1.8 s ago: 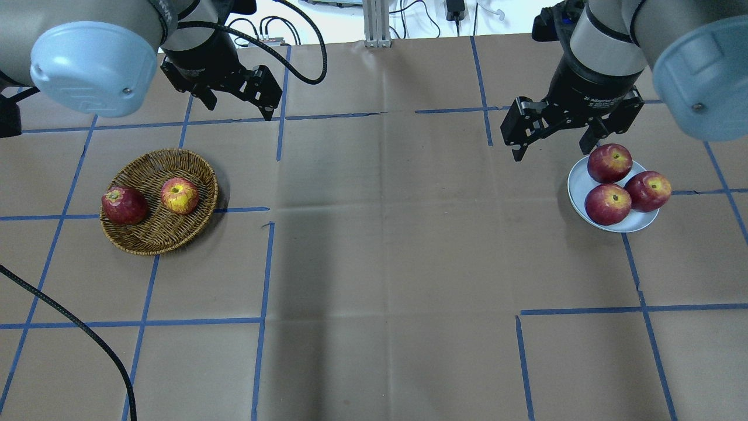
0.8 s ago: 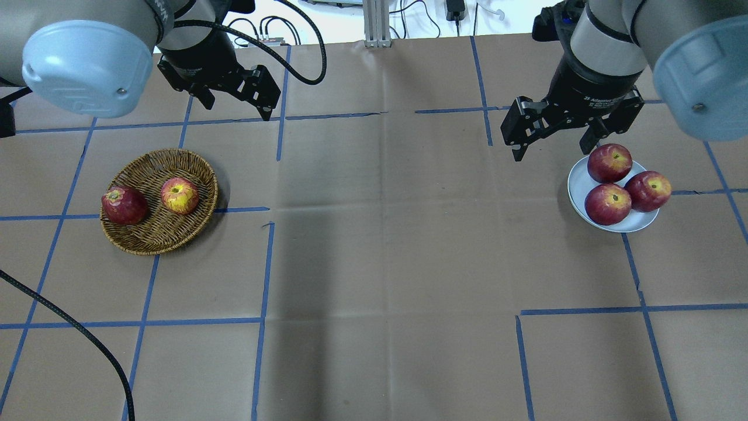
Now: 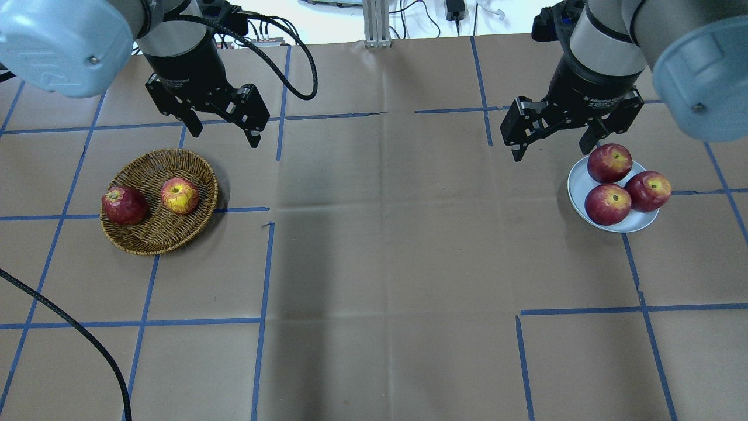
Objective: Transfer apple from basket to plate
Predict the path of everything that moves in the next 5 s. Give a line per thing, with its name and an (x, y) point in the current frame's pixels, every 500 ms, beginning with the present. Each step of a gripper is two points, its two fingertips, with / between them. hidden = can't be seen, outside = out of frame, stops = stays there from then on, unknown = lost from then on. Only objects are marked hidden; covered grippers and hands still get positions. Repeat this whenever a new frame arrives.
red-yellow apple: (179, 195) (179, 195) (179, 195) (179, 195) (179, 195) (179, 195) (179, 195) (179, 195) (179, 195) (202, 179) (233, 157)
robot's left gripper: (202, 133)/(254, 141) (183, 141)/(234, 145) (176, 132)/(221, 135) (161, 133)/(198, 143) (159, 151)/(193, 162) (157, 173)/(190, 183) (160, 181)/(194, 190) (165, 184)/(197, 194) (170, 188)/(197, 196) (173, 176)/(191, 182) (216, 147)/(237, 152)

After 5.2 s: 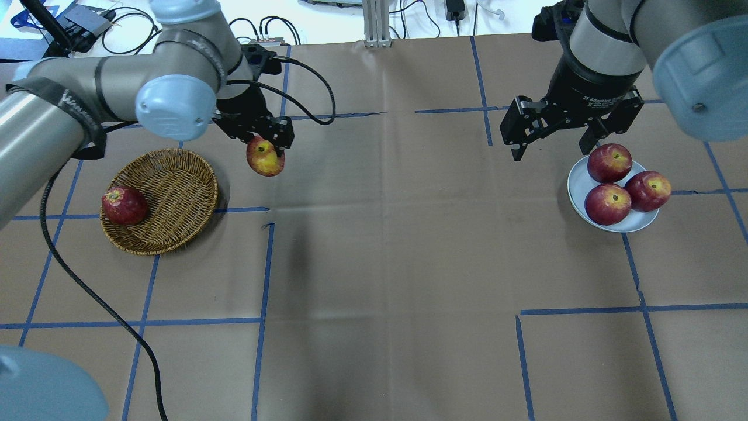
red-yellow apple: (265, 156) (349, 167) (379, 172) (382, 177) stops
robot's left gripper: (259, 150)/(281, 154) (349, 159)/(372, 161) (368, 165)/(391, 168) (370, 172)/(394, 175) (370, 174)/(397, 178) (365, 168)/(404, 172) (336, 144)/(377, 149) (241, 122)/(285, 131) (172, 130)/(222, 139) (175, 141)/(224, 150) (219, 136)/(265, 149)
robot's right gripper: (517, 155)/(580, 150) (518, 155)/(580, 150) (518, 155)/(580, 150) (518, 155)/(580, 150) (518, 155)/(580, 150) (518, 155)/(580, 150) (517, 155)/(579, 150) (513, 153)/(574, 149) (453, 138)/(510, 136) (382, 137)/(432, 138) (369, 141)/(416, 143)

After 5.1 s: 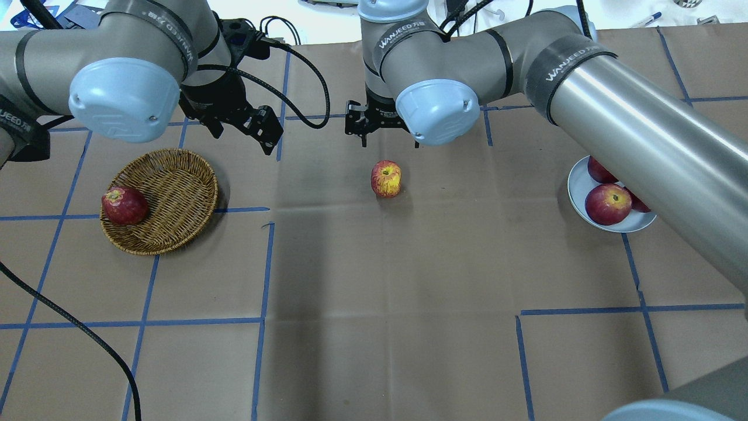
robot's left gripper: (222, 135)/(268, 149) (218, 126)/(265, 141) (207, 118)/(255, 134) (204, 107)/(253, 123) (209, 109)/(258, 123) (214, 115)/(265, 123) (212, 114)/(263, 121) (204, 116)/(255, 125) (204, 121)/(255, 129) (192, 129)/(242, 129) (197, 128)/(247, 130)
robot's right gripper: (368, 141)/(416, 143) (368, 141)/(416, 143) (368, 141)/(416, 143) (368, 141)/(416, 143) (368, 141)/(416, 143) (378, 143)/(423, 143) (389, 142)/(436, 140) (389, 159)/(434, 158) (372, 166)/(414, 166) (370, 172)/(410, 173) (369, 179)/(406, 179)

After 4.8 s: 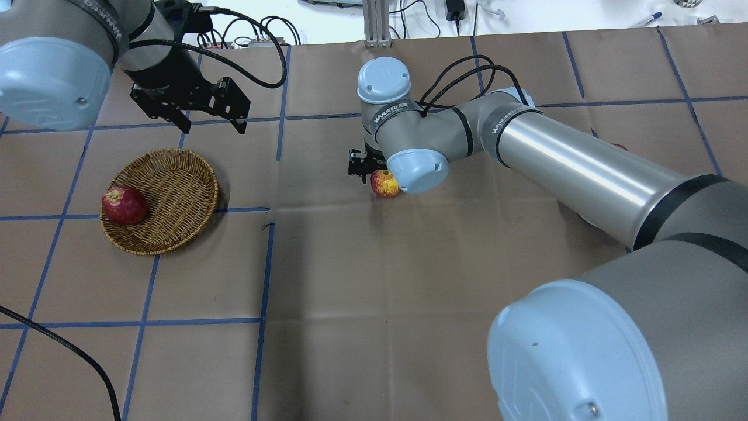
red-yellow apple: (387, 179) (389, 167) (424, 152) (514, 146) (614, 156) (648, 163) (644, 167) (640, 171) stops
robot's left gripper: (193, 128)/(243, 128) (202, 127)/(253, 132) (202, 126)/(254, 131) (202, 128)/(254, 133) (205, 133)/(256, 138) (208, 136)/(258, 140) (210, 144)/(260, 148) stops
robot's right gripper: (368, 178)/(408, 179) (375, 175)/(400, 176) (399, 149)/(424, 148) (497, 148)/(524, 144) (596, 159)/(622, 152) (643, 175)/(668, 168) (629, 182)/(654, 177) (623, 174)/(650, 169) (617, 168)/(660, 158) (614, 154)/(662, 142) (565, 167)/(620, 158)

